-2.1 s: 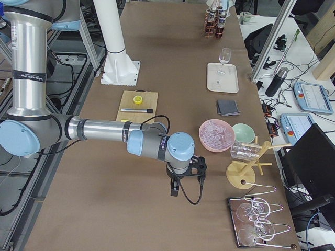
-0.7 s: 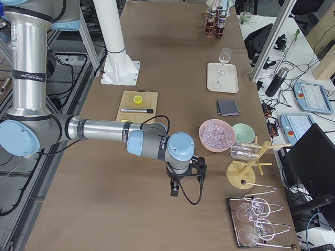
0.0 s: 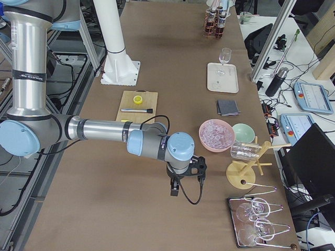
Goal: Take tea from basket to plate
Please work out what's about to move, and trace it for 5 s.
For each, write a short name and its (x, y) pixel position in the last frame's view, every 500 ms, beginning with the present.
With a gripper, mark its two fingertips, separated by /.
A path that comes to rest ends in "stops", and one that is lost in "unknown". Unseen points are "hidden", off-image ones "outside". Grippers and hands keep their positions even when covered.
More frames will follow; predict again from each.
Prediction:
robot's left gripper: outside/(184, 2) outside/(184, 3) outside/(184, 2) outside/(185, 1) outside/(186, 1) outside outside outside outside outside outside

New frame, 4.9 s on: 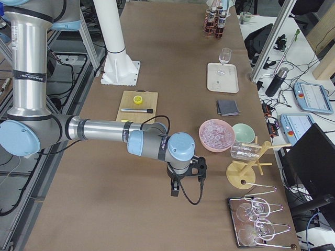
copper wire basket: (214, 24) (214, 24) (213, 24) (210, 23) (207, 22) (202, 26) (196, 32) (190, 42) (183, 54) (175, 63) (173, 64)
tea bottle with white cap: (220, 25) (220, 25) (219, 25) (216, 25) (214, 24) (209, 29) (204, 35) (197, 46) (190, 58) (182, 68) (181, 69)
tea bottle with white cap: (210, 21) (210, 21) (209, 20) (206, 19) (203, 18) (198, 22) (192, 28) (185, 38) (177, 50) (169, 59) (168, 61)
tea bottle with white cap: (218, 18) (218, 18) (217, 17) (215, 17) (213, 16) (208, 20) (203, 25) (197, 34) (190, 45) (182, 53) (181, 55)
robot's left gripper: outside outside outside outside outside outside (204, 7)/(201, 7) (195, 18)/(192, 18) (186, 27)/(183, 27) (182, 34)/(178, 34) (182, 37)/(179, 37)
robot's right gripper: (176, 171)/(174, 191) (176, 171)/(174, 191) (176, 171)/(174, 191) (176, 171)/(174, 191) (176, 171)/(174, 191) (176, 171)/(174, 191) (176, 170)/(175, 190) (176, 170)/(175, 189) (184, 155)/(186, 173) (200, 122)/(205, 137) (206, 100)/(215, 111)

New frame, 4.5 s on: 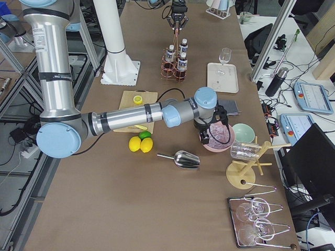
tea bottle with white cap: (182, 68) (181, 69) (180, 69) (179, 70) (178, 71) (179, 70) (179, 70) (180, 69) (180, 68) (181, 66) (185, 58)
robot's right gripper: (201, 121)/(206, 135) (206, 99)/(215, 109) (200, 77)/(210, 86) (195, 59)/(205, 68) (186, 53)/(195, 62) (180, 53)/(189, 61) (178, 56)/(186, 63) (180, 57)/(186, 61) (181, 57)/(186, 60) (183, 51)/(187, 53) (185, 41)/(189, 44)

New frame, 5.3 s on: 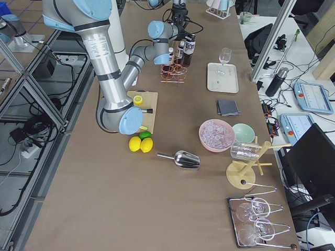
copper wire basket: (174, 66) (175, 66) (175, 65) (182, 56) (189, 46) (197, 36) (203, 29) (209, 22) (212, 22) (214, 22) (215, 22)
tea bottle with white cap: (188, 52) (201, 62) (213, 72) (218, 73) (222, 73) (226, 73) (224, 74) stops
tea bottle with white cap: (168, 62) (170, 62) (172, 62) (178, 53) (185, 43) (192, 32) (198, 26) (205, 19) (208, 19) (210, 18) (210, 19)
tea bottle with white cap: (181, 56) hidden hidden hidden hidden (202, 28) (208, 22) (213, 17) (216, 16) (219, 16) (219, 16)
robot's left gripper: (182, 36)/(179, 36) (183, 36)/(180, 36) (184, 35)/(181, 35) (188, 30)/(185, 31) (197, 18)/(194, 19) (205, 7)/(202, 7) outside outside outside outside outside
robot's right gripper: (190, 36)/(194, 38) (200, 40)/(204, 42) (218, 54)/(222, 57) (233, 57)/(237, 60) (234, 54)/(237, 57) (230, 58)/(233, 61) (226, 61)/(229, 64) (223, 59)/(229, 65) (223, 53)/(232, 60) (214, 52)/(222, 61) (209, 92)/(211, 104)

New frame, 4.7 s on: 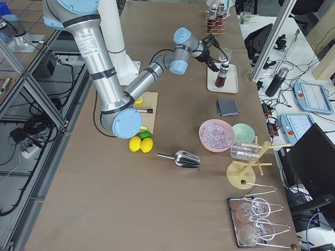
robot's right gripper: (212, 61)/(218, 71) (203, 108)/(203, 121) (182, 138)/(178, 153) (179, 153)/(173, 170) (186, 159)/(181, 175) (189, 159)/(183, 175) (188, 160)/(181, 177) (186, 158)/(177, 174) (179, 161)/(169, 176) (178, 162)/(167, 178) (177, 163)/(167, 179)

